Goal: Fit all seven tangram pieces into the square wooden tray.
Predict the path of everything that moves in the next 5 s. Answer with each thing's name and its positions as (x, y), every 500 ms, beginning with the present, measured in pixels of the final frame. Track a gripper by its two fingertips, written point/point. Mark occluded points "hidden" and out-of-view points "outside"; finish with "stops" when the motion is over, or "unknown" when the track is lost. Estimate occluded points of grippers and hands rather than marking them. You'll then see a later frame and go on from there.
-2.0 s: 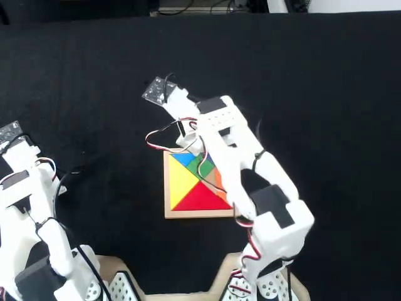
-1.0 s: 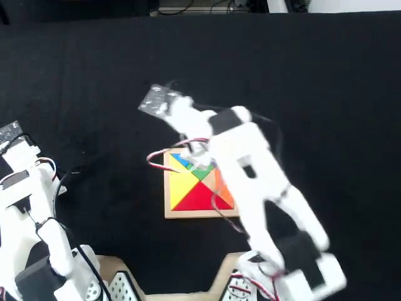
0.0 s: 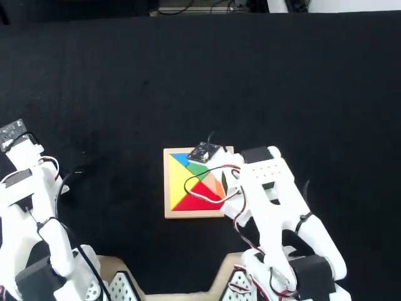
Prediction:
wooden tray with tangram pieces: (200, 182) (200, 182) (200, 182) (199, 181) (196, 178) (187, 170) (181, 166) (181, 166) (179, 165) (177, 162) (175, 157)
right gripper: (229, 202)/(234, 198) (231, 208)/(236, 204) (232, 213)/(237, 209) (229, 210)/(234, 206) (225, 206)/(230, 202) (215, 199)/(220, 196) (205, 190)/(210, 187) (207, 194)/(212, 191) (211, 201)/(216, 197) (208, 196)/(213, 193) (210, 187)/(215, 184)

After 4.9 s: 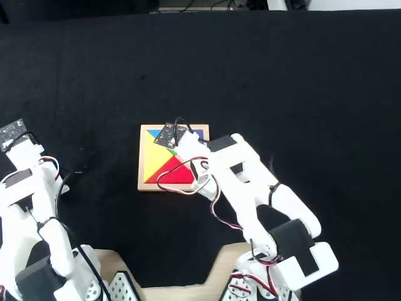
left gripper: (48, 194)/(54, 191) (65, 170)/(71, 168) (83, 145)/(89, 145) (92, 144)/(98, 144) (95, 155)/(101, 156) (80, 149)/(86, 149) (57, 135)/(63, 134) (47, 123)/(52, 121) (75, 140)/(81, 138) (84, 173)/(89, 172) (83, 196)/(88, 194)
right gripper: (206, 192)/(211, 188) (224, 168)/(229, 165) (241, 145)/(247, 142) (253, 145)/(259, 142) (260, 161)/(266, 158) (266, 156)/(272, 153) (274, 133)/(280, 131) (278, 108)/(284, 108) (267, 133)/(273, 132) (264, 166)/(269, 165) (257, 186)/(263, 187)

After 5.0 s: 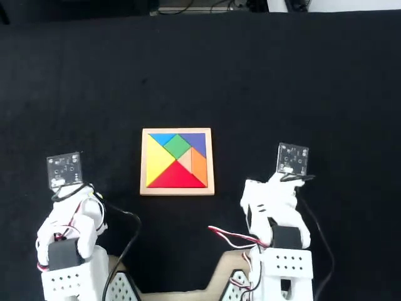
left gripper: (83, 196)/(88, 194) (90, 199)/(95, 198) (96, 202)/(102, 202) (99, 203)/(104, 204) stops
right gripper: (257, 186)/(263, 187) (253, 192)/(259, 192) (250, 198)/(256, 197) stops

